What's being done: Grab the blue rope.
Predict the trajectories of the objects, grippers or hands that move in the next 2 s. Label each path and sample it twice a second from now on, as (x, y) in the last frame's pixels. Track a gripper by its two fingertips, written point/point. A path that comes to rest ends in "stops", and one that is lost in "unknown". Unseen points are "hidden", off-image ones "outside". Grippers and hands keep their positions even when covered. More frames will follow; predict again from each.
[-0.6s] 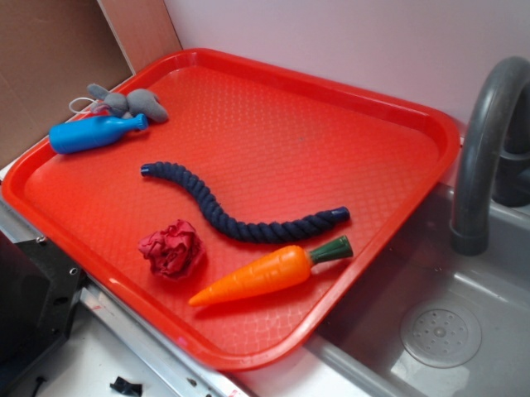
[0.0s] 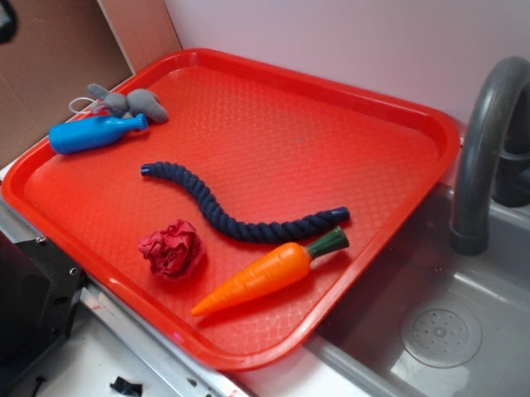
robot's right gripper: outside/(6, 30) (48, 102)/(114, 81) (132, 166)/(192, 137) (177, 194)/(232, 167) (191, 190)/(221, 177)

